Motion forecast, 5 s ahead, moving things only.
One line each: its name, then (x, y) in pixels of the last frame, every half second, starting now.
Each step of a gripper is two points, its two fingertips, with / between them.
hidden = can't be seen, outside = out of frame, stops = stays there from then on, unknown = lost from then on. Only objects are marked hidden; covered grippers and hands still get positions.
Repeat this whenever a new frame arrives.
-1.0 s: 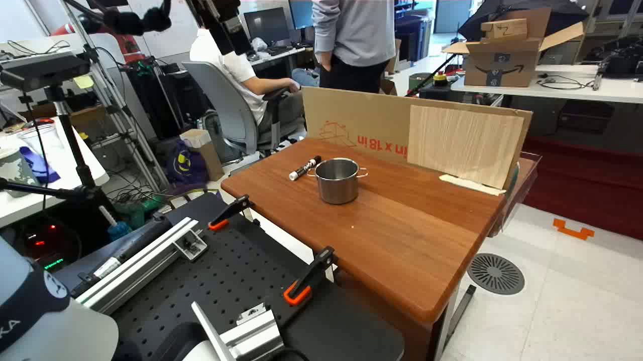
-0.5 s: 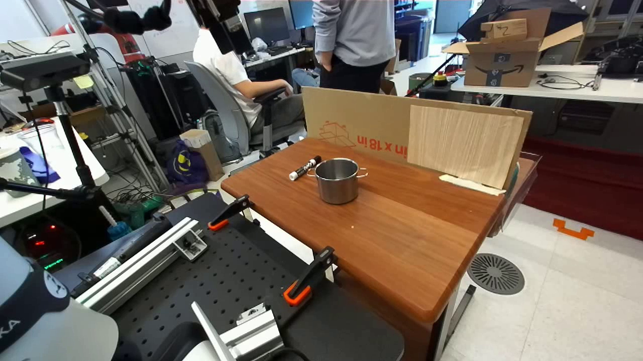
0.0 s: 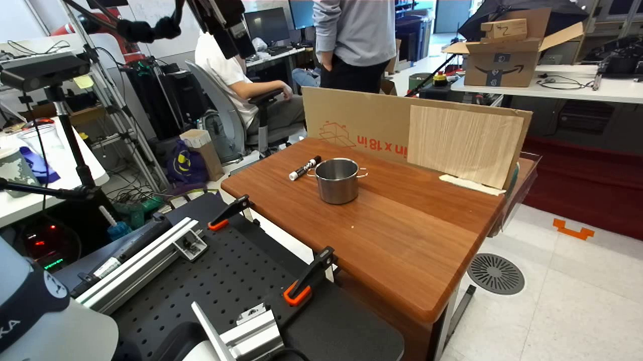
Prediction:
black and white marker: (305, 167) (305, 167) (305, 167) (305, 167) (305, 167) (305, 167) (305, 167) (305, 167) (305, 167) (308, 160) (317, 136)
gripper: (250, 54)/(234, 56) (271, 66)/(251, 67) (292, 86)/(269, 86) (300, 110)/(277, 108) (310, 139)/(288, 135) (315, 151)/(294, 148) (321, 161)/(300, 157) (321, 166)/(302, 163) (318, 165)/(311, 165) (320, 160)/(314, 160) (329, 131)/(324, 131)

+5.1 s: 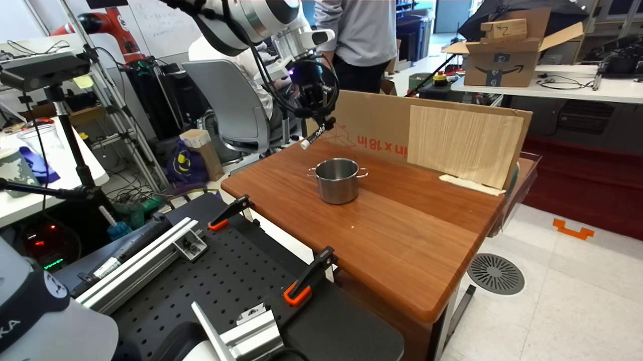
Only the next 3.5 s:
black and white marker: (318, 132) (332, 123) (343, 130) (340, 148) (342, 162) (342, 165) (343, 169) (344, 171)
gripper: (331, 128)/(325, 128) (344, 116)/(339, 116) (356, 121)/(353, 120) (352, 140)/(350, 138) (353, 153)/(351, 151) (354, 153)/(348, 148) (351, 150)/(344, 144) (350, 131)/(342, 125)

